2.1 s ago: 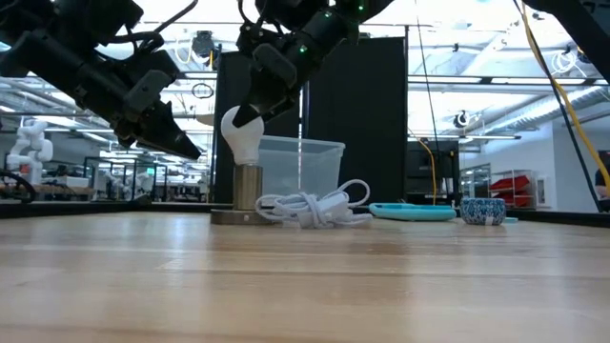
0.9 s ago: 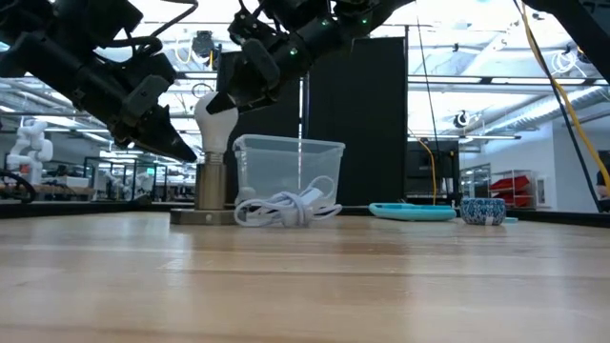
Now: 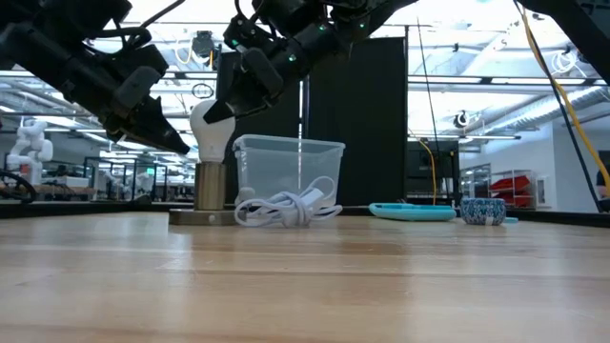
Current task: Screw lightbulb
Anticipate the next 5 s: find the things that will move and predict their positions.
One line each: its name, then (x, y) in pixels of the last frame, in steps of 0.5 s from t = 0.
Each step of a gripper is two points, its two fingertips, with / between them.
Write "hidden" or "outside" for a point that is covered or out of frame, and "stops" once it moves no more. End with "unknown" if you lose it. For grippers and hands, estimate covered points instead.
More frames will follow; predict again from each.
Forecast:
white lightbulb: (212, 130) (209, 131) (209, 131) (209, 131) (209, 131) (210, 131) (215, 133) (225, 136) (224, 133) (229, 127) (234, 125)
robot's left gripper: (188, 147)/(188, 147) (173, 162)/(173, 162) (182, 191)/(189, 191) (203, 196)/(217, 197) (206, 194)/(218, 195) stops
robot's right gripper: (206, 117)/(210, 120) (201, 119)/(206, 122) (201, 120)/(206, 123) (202, 121)/(206, 123) (201, 122)/(211, 127) (199, 122)/(213, 129) (199, 133)/(212, 139) (200, 128)/(211, 132) (212, 134)/(217, 132) (222, 126)/(220, 122) (222, 120)/(220, 117)

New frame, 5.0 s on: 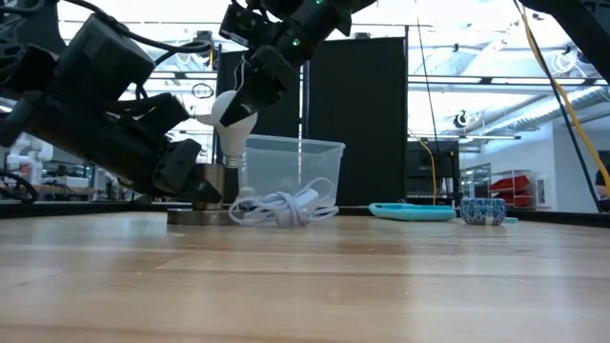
white lightbulb: (234, 125) (224, 112) (223, 109) (229, 113) (239, 124) (267, 165) (262, 191) (259, 195) (254, 200) (247, 199) (258, 182)
metal lamp base with socket: (207, 199) (214, 197) (218, 196) (221, 196) (223, 196) (221, 199) stops
bundled white power cord: (285, 207) (294, 207) (299, 207) (305, 208) (313, 208) stops
robot's left gripper: (207, 194)/(219, 195) (216, 192)/(228, 191) (217, 193)/(229, 192) (221, 193)/(232, 191) (224, 194)/(233, 192) (223, 194)/(237, 190) (216, 203)/(229, 202) stops
robot's right gripper: (222, 120)/(220, 117) (215, 107)/(213, 107) (212, 101)/(212, 106) (215, 103)/(214, 109) (222, 113)/(221, 120) (214, 105)/(212, 115) (261, 117)/(253, 127) (277, 176)/(273, 176) (260, 201)/(263, 198) (253, 215)/(256, 209) (269, 200)/(264, 189)

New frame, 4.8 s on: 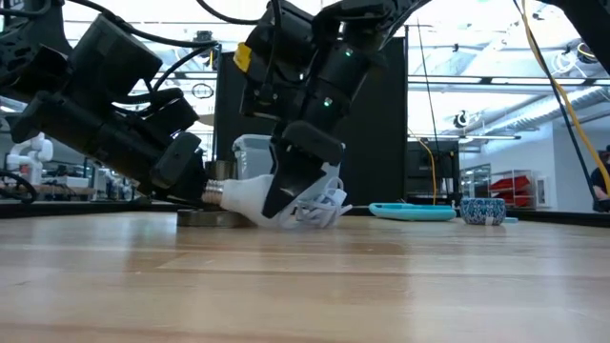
white lightbulb: (254, 198) (266, 157) (286, 149) (307, 133) (329, 120) (339, 117) (334, 115) (324, 113) (312, 111) (306, 113) (309, 121)
metal lamp base with socket: (218, 200) (218, 200) (222, 200) (254, 200) (290, 200) stops
bundled white power cord: (312, 207) (314, 207) (318, 207) (351, 207) (390, 208) stops
robot's left gripper: (214, 204)/(229, 203) (214, 204)/(228, 203) (229, 193)/(244, 186) (286, 205)/(305, 202) (321, 178)/(342, 174) (295, 143)/(316, 143) (238, 166)/(257, 174) (202, 189)/(222, 194) (206, 203)/(225, 196) (203, 205)/(220, 197) (206, 200)/(224, 191)
robot's right gripper: (264, 212)/(263, 203) (278, 175)/(266, 159) (305, 164)/(285, 145) (321, 146)/(304, 127) (358, 133)/(340, 118) (360, 132)/(341, 117) (353, 129)/(333, 113) (346, 124)/(321, 106) (323, 102)/(294, 78) (322, 121)/(287, 99) (323, 122)/(288, 100)

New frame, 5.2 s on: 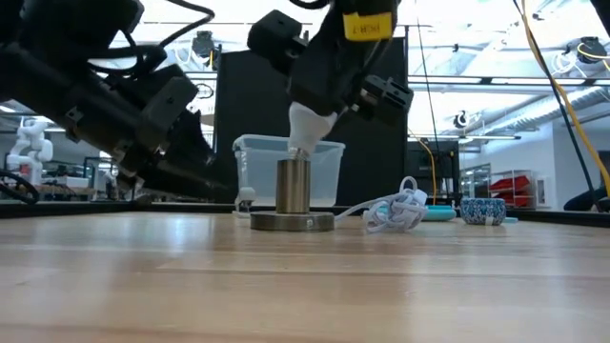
white lightbulb: (311, 125) (311, 129) (310, 132) (306, 131) (306, 130) (320, 150) (344, 183) (351, 203) (333, 202) (323, 201) (312, 201)
robot's left gripper: (215, 192)/(232, 179) (225, 174)/(245, 158) (235, 196)/(257, 182) (235, 197)/(257, 183) (235, 198)/(257, 183) (235, 198)/(257, 183) (235, 199)/(256, 184) (235, 199)/(256, 184) (242, 190)/(263, 173) (242, 176)/(262, 158) (243, 174)/(263, 156)
robot's right gripper: (328, 131)/(293, 110) (330, 139)/(293, 118) (327, 142)/(285, 116) (325, 140)/(282, 112) (326, 132)/(286, 100) (364, 146)/(331, 109) (394, 156)/(375, 120) (341, 106)/(374, 89) (225, 82)/(261, 89) (298, 112)/(324, 116) (303, 156)/(329, 162)

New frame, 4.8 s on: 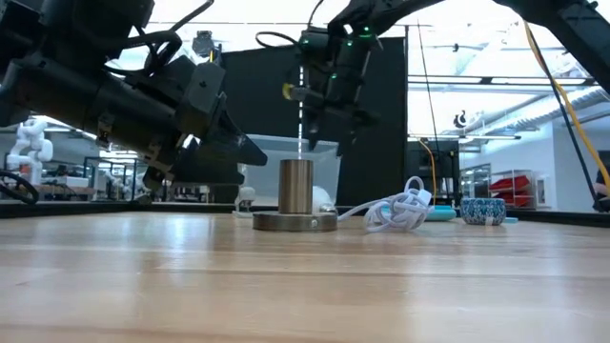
white lightbulb: (317, 201) (302, 201) (299, 201) (306, 201) (302, 195) (287, 155) (282, 116) (310, 99) (334, 78) (324, 76) (306, 92)
robot's left gripper: (243, 174)/(263, 156) (244, 173)/(264, 154) (244, 172)/(264, 153) (244, 172)/(264, 153) (244, 172)/(264, 153) (244, 174)/(263, 156) (240, 178)/(259, 162) (238, 179)/(257, 163) (236, 174)/(256, 163) (257, 162)/(275, 154) (272, 163)/(285, 156)
robot's right gripper: (312, 151)/(337, 157) (291, 169)/(316, 176) (273, 194)/(297, 197) (279, 207)/(303, 207) (283, 208)/(303, 208) (262, 162)/(281, 166) (252, 97)/(269, 106) (292, 74)/(305, 93) (327, 38)/(329, 64) (320, 50)/(315, 74) (294, 55)/(286, 76)

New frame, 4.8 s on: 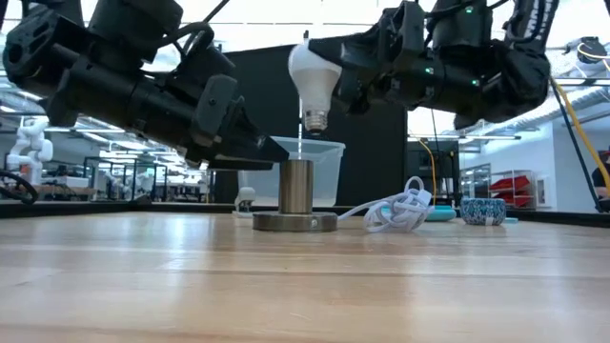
white lightbulb: (315, 82) (296, 103) (294, 112) (294, 120) (295, 125) (293, 127) stops
bundled white power cord: (396, 208) (394, 208) (394, 209) (394, 209) (394, 209) (392, 209) (383, 209) stops
robot's left gripper: (271, 161)/(285, 153) (272, 165)/(284, 158) (270, 168)/(282, 162) (269, 167)/(282, 163) (274, 144)/(287, 137) (262, 92)/(276, 82) (257, 68)/(271, 54) (250, 97)/(266, 88) (255, 111)/(271, 101) (258, 124)/(274, 115) (256, 125)/(273, 117)
robot's right gripper: (309, 45)/(302, 69) (285, 76)/(280, 94) (288, 81)/(283, 98) (288, 94)/(283, 108) (288, 100)/(283, 112) (285, 107)/(283, 118) (280, 117)/(279, 129) (279, 118)/(279, 132) (279, 119)/(279, 133) (279, 115)/(278, 130) (277, 106)/(276, 124)

